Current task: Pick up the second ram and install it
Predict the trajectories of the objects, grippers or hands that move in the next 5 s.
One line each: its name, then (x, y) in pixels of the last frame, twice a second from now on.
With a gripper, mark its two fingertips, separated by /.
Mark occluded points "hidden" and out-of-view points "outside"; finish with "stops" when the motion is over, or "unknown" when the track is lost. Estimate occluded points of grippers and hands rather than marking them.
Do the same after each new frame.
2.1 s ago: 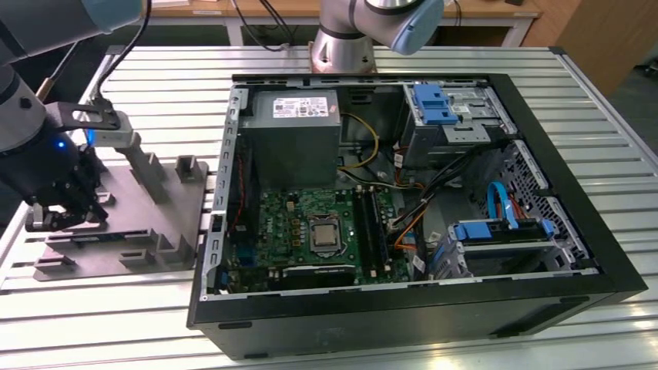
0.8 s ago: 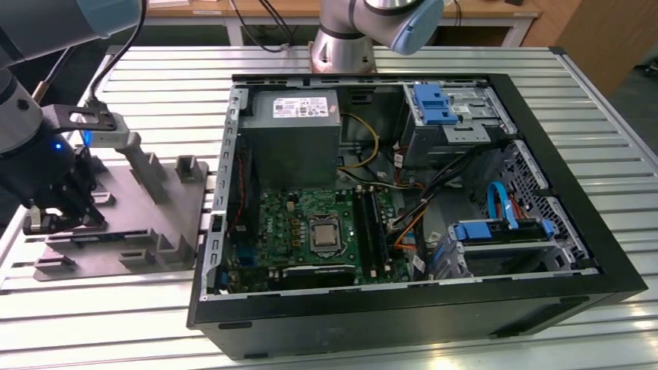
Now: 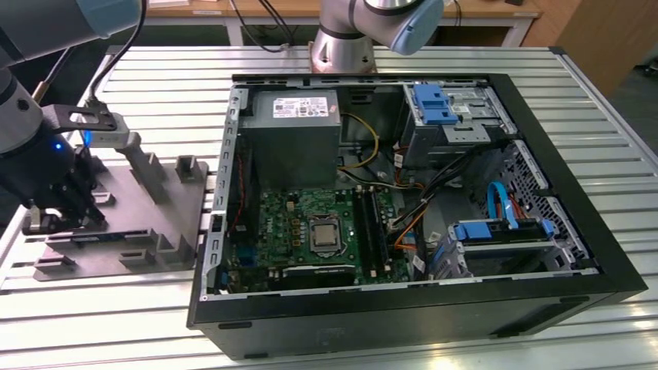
gripper: (101, 229)/(101, 230) (103, 222)/(98, 238) (103, 222)/(98, 238) (104, 222)/(99, 239) (105, 223)/(100, 240) (106, 225)/(101, 241) (107, 226)/(102, 242) stops

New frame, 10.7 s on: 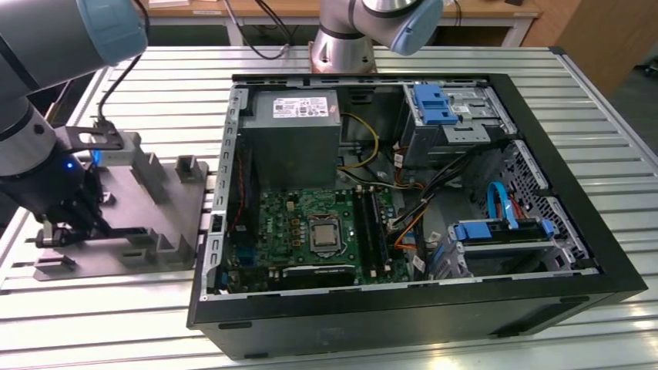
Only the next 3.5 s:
black RAM stick: (101, 235) (99, 233) (98, 231) (96, 230) (95, 229) (94, 228) stops
gripper: (108, 239)/(107, 241) (106, 237)/(105, 240) (104, 236)/(104, 238) (103, 234)/(102, 237) (102, 233)/(101, 236) (100, 232)/(100, 235) stops

